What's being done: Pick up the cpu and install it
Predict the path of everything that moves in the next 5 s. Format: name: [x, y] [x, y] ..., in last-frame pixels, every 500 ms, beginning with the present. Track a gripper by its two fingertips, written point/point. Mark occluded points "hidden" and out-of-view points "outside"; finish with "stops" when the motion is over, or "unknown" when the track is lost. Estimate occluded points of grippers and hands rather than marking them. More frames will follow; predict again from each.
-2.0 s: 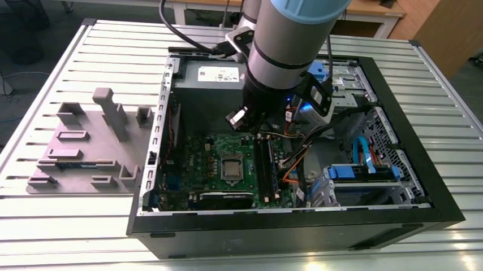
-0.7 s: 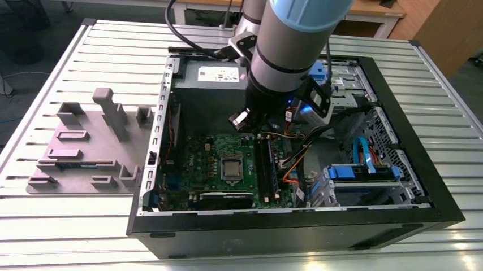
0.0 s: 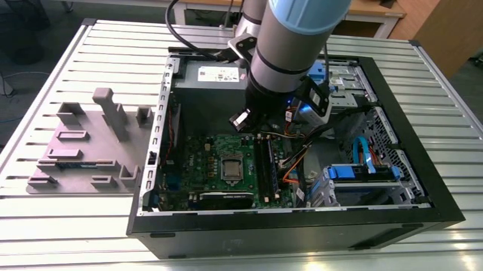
gripper: [256, 133]/[256, 133] [256, 132]/[255, 132] [254, 132]/[254, 133] [252, 133]/[252, 133] [251, 134]/[250, 134] [249, 135]/[249, 135] [249, 136]/[249, 136] [249, 139]/[249, 139] [249, 142]/[249, 142] [250, 148]/[249, 149] [250, 154]/[250, 154]

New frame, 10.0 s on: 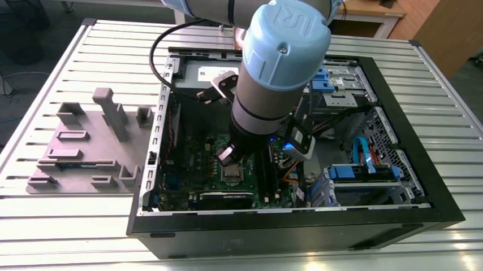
gripper: [245, 162]/[244, 162] [244, 162]/[244, 162] [245, 162]/[245, 163] [248, 163]/[247, 163] [248, 164]/[248, 164] [249, 166]/[248, 166] [249, 167]/[249, 168] stops

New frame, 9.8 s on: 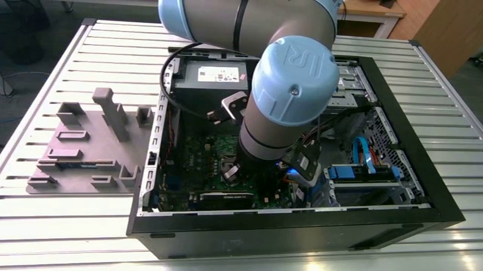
gripper: [251, 179]/[251, 179] [252, 179]/[251, 179] [251, 179]/[251, 179] [251, 179]/[251, 179] [250, 179]/[249, 179] [250, 177]/[249, 178] [250, 176]/[250, 176] [251, 173]/[251, 174] [252, 171]/[252, 171] stops

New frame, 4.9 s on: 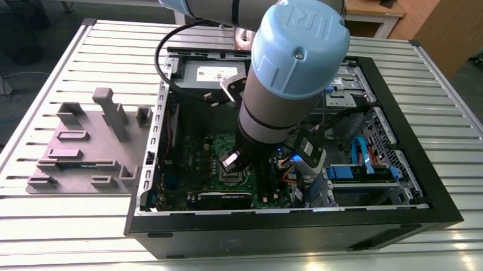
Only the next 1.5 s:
gripper: [251, 168]/[251, 168] [246, 166]/[246, 166] [239, 165]/[239, 165] [237, 164]/[237, 164]

